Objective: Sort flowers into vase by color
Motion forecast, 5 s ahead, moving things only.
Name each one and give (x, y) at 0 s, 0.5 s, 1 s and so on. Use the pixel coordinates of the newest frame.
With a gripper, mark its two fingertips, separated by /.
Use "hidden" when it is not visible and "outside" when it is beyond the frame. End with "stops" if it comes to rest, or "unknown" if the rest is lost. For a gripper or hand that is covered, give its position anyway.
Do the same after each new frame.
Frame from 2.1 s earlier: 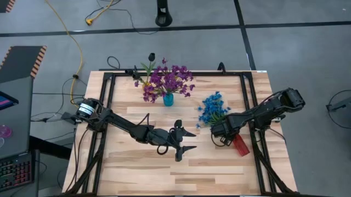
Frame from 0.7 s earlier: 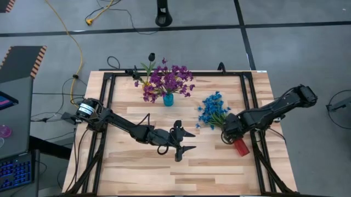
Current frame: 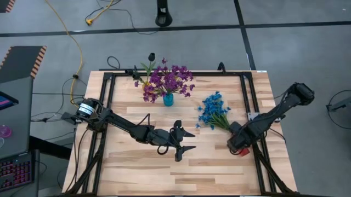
robot's left gripper: (195, 137)/(196, 147) (195, 137)/(196, 147) (195, 137)/(196, 147) (195, 137)/(196, 147) (195, 137)/(196, 147) (195, 137)/(196, 147) (195, 137)/(196, 147) (195, 137)/(196, 147) (195, 137)/(196, 147) (191, 139)/(193, 148) (187, 139)/(189, 148)

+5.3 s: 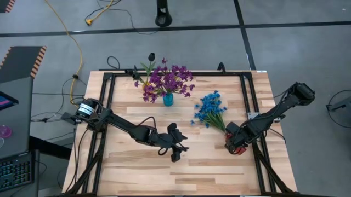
red glass vase: (235, 143) (234, 143) (234, 143) (234, 143) (234, 143) (232, 143) (232, 143) (232, 143) (231, 143) (228, 143) (226, 142)
blue flower bouquet: (211, 111) (211, 111) (210, 111) (210, 111) (210, 111) (208, 111) (207, 112) (207, 112) (206, 112) (203, 112) (200, 110)
robot's left gripper: (187, 139)/(189, 148) (187, 139)/(189, 148) (187, 139)/(189, 148) (187, 139)/(189, 148) (187, 139)/(189, 148) (187, 139)/(189, 148) (190, 134)/(193, 142) (195, 128)/(198, 135) (193, 131)/(196, 138) (191, 123)/(195, 130) (197, 123)/(200, 130)
robot's right gripper: (231, 144)/(236, 138) (231, 144)/(237, 138) (229, 144)/(237, 137) (227, 145)/(236, 136) (229, 144)/(235, 137) (229, 143)/(234, 137) (226, 142)/(232, 137) (226, 143)/(232, 137) (225, 143)/(231, 137) (221, 143)/(227, 137) (217, 138)/(222, 133)

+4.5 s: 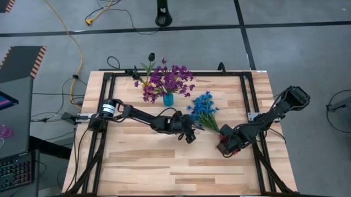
blue flower bouquet: (203, 112) (200, 110) (198, 110) (201, 114) (193, 115) (189, 115) (189, 115) (189, 115) (190, 115) (189, 115) (191, 113)
robot's left gripper: (191, 123)/(195, 130) (197, 123)/(200, 130) (202, 127)/(206, 134) (202, 135)/(206, 140) (202, 139)/(206, 144) (199, 135)/(205, 134) (198, 132)/(203, 129) (197, 133)/(202, 130) (210, 138)/(215, 135) (205, 136)/(210, 133) (206, 129)/(212, 126)
robot's right gripper: (221, 143)/(227, 137) (217, 138)/(222, 133) (217, 139)/(222, 133) (222, 146)/(227, 141) (214, 141)/(219, 134) (214, 142)/(219, 135) (214, 142)/(219, 135) (214, 142)/(219, 135) (218, 141)/(223, 134) stops

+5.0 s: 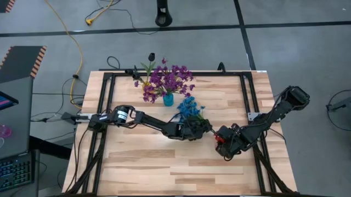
red glass vase: (224, 143) (224, 143) (224, 143) (223, 142) (223, 137) (222, 136) (220, 138) (219, 139) (217, 139) (217, 138) (216, 134)
blue flower bouquet: (191, 113) (192, 111) (197, 106) (202, 100) (212, 102) (222, 111) (221, 118) (221, 124) (222, 127) (224, 129) (225, 130)
robot's left gripper: (206, 129)/(212, 126) (206, 127)/(212, 125) (208, 126)/(210, 125) (212, 123)/(212, 123) (217, 124)/(218, 124) (220, 128)/(221, 128) (218, 127)/(218, 128) (215, 128)/(215, 129) (214, 127)/(215, 131) (213, 126)/(215, 131) (214, 124)/(217, 132)
robot's right gripper: (218, 142)/(222, 135) (217, 142)/(222, 135) (216, 143)/(221, 136) (215, 140)/(220, 133) (214, 135)/(219, 128) (212, 134)/(218, 126) (209, 131)/(215, 124) stops

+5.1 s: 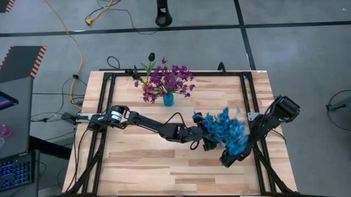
blue flower bouquet: (225, 130) (228, 112) stops
robot's left gripper: (214, 123)/(218, 132) (214, 121)/(217, 130) (212, 122)/(215, 131) (210, 120)/(214, 129) (210, 122)/(212, 131) (208, 121)/(211, 130) (203, 119)/(205, 129) (186, 126)/(186, 127) (171, 124)/(171, 124) (154, 119)/(154, 119) (148, 109)/(148, 109)
robot's right gripper: (207, 129)/(215, 122) (208, 129)/(215, 121) (210, 129)/(217, 122) (214, 134)/(220, 126) (218, 138)/(224, 131) (224, 145)/(229, 136) (233, 149)/(235, 139) (237, 144)/(236, 139) (236, 139)/(235, 137) (232, 141)/(232, 141) (225, 138)/(225, 137)

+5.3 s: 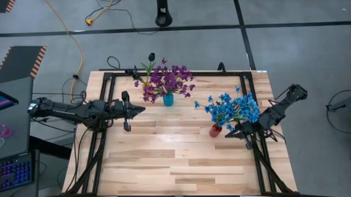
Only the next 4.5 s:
robot's left gripper: (146, 109)/(146, 109) (138, 109)/(138, 109) (138, 113)/(138, 113) (135, 110)/(135, 110) (137, 114)/(137, 114) stops
robot's right gripper: (225, 137)/(225, 137) (227, 130)/(227, 129) (224, 127)/(223, 127) (222, 122)/(222, 121) (223, 126)/(223, 126) (223, 125)/(223, 125) (223, 128)/(223, 128) (221, 122)/(221, 121) (221, 124)/(221, 123) (223, 127)/(223, 127)

